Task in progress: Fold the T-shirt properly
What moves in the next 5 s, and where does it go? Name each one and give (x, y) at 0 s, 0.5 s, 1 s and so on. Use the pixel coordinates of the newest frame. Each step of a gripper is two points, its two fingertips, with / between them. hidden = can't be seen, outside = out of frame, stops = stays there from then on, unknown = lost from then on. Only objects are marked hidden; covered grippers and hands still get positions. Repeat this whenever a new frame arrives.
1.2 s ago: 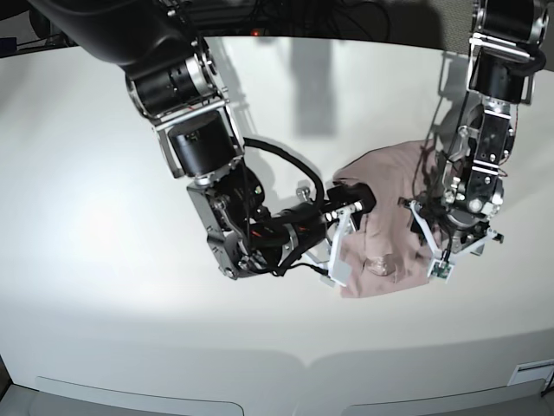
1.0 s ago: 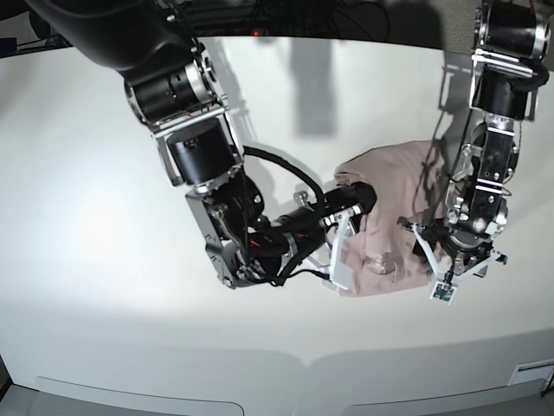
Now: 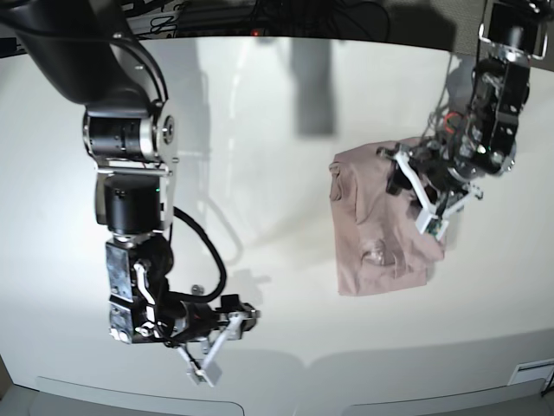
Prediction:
robot's left gripper: (415, 204)/(390, 193) (410, 214)/(385, 200) (387, 234)/(360, 223) (378, 199)/(351, 187) (384, 283)/(355, 268) (456, 294)/(427, 281) (512, 296)/(479, 291) (509, 191)/(478, 185) (506, 102)/(476, 94) outside outside
robot's right gripper: (285, 324)/(270, 329) (262, 321)/(247, 324) (261, 320)/(247, 324) (261, 319)/(246, 323) (241, 344)/(226, 347) (172, 314)/(158, 321) (173, 260)/(158, 270) (126, 189)/(110, 199) (100, 85)/(84, 96) outside outside

